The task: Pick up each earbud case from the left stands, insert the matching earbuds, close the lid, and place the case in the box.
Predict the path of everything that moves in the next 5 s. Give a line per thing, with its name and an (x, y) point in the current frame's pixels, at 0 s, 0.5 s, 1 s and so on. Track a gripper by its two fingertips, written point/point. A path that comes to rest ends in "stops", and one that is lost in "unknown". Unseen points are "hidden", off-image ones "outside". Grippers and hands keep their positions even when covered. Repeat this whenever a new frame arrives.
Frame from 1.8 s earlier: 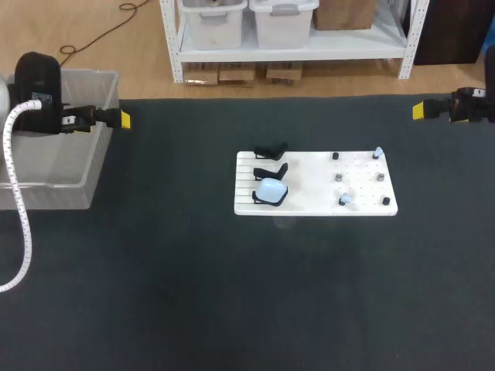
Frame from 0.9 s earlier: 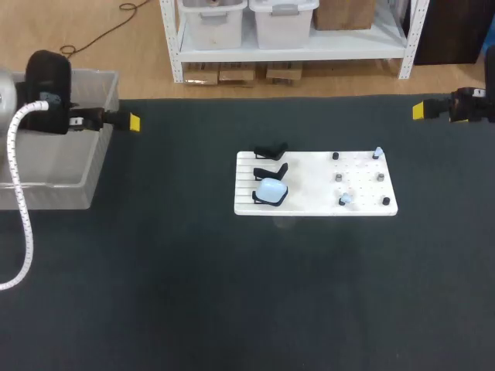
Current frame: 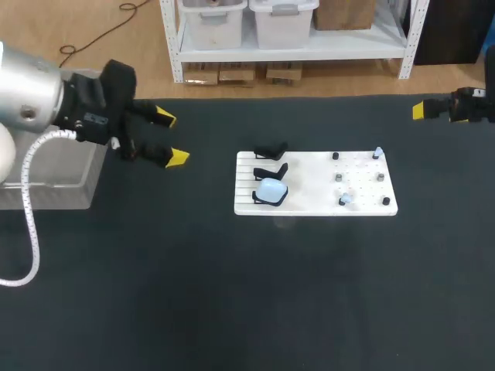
light blue earbud case: (271, 190) (271, 190) (271, 190) (271, 190) (271, 190) (271, 190) (271, 190) (271, 190) (271, 190) (271, 189) (271, 169)
robot's left gripper: (172, 123)/(184, 156) (209, 132)/(208, 171) (237, 147)/(233, 182) (246, 163)/(244, 190) (249, 180)/(250, 199) (256, 179)/(257, 198) (261, 178)/(262, 195) (263, 182)/(264, 198) (266, 184)/(266, 200) (269, 186)/(269, 198) (265, 169)/(266, 178)

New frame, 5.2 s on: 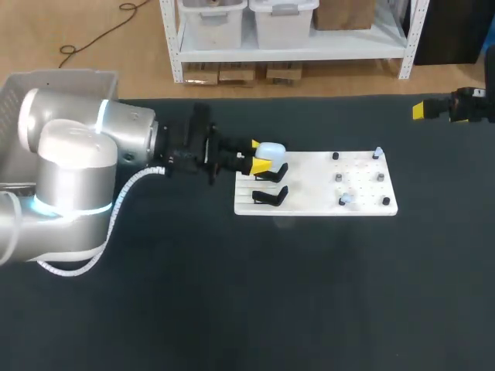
robot's right gripper: (415, 115)/(450, 118) (415, 115)/(450, 118) (415, 115)/(450, 118) (400, 129)/(433, 126) (363, 153)/(397, 144) (327, 166)/(366, 153) (304, 180)/(345, 162) (284, 183)/(324, 164) (276, 179)/(315, 161) (274, 175)/(313, 158) (277, 171)/(317, 155)

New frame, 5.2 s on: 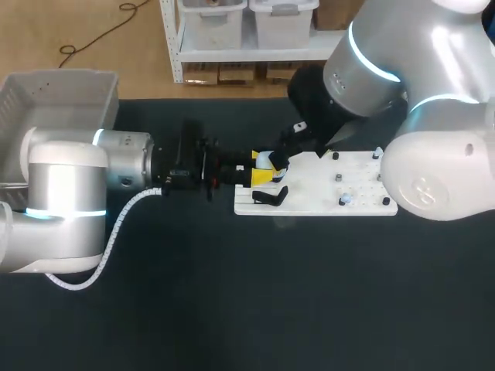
robot's right gripper: (278, 170)/(317, 154) (278, 161)/(318, 145) (306, 133)/(347, 117) (353, 142)/(393, 121) (367, 151)/(404, 130) (374, 152)/(394, 143) (375, 152)/(395, 145) (373, 152)/(392, 146) (373, 156)/(394, 149) (373, 158)/(391, 151) (373, 158)/(388, 153)

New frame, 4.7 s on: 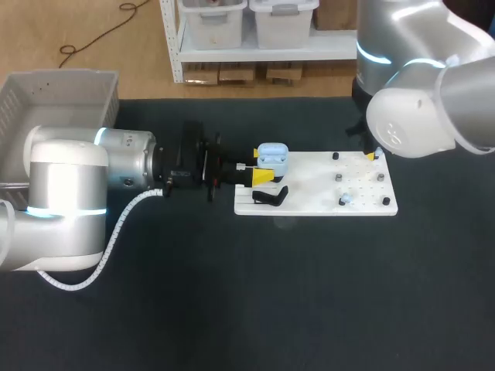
light blue earbud: (378, 152) (378, 152) (378, 152) (379, 151) (377, 140) (353, 139) (323, 137) (316, 141) (295, 137) (282, 145) (281, 149)
robot's right gripper: (373, 158)/(389, 152) (374, 158)/(386, 154) (376, 158)/(383, 155) (376, 155)/(383, 152) (376, 144)/(384, 141) (350, 143)/(359, 141) (321, 142)/(331, 140) (311, 150)/(321, 149) (292, 140)/(302, 141) (279, 149)/(288, 149) (278, 153)/(287, 153)

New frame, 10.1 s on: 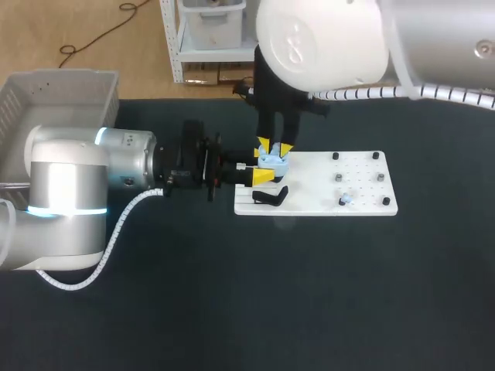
robot's right gripper: (273, 153)/(282, 156) (272, 157)/(282, 159) (274, 156)/(282, 159) (275, 156)/(284, 159) (275, 155)/(284, 157) (274, 153)/(283, 155) (275, 156)/(284, 158) (276, 157)/(285, 159) (268, 156)/(290, 161) (272, 144)/(292, 148) (317, 161)/(340, 164)

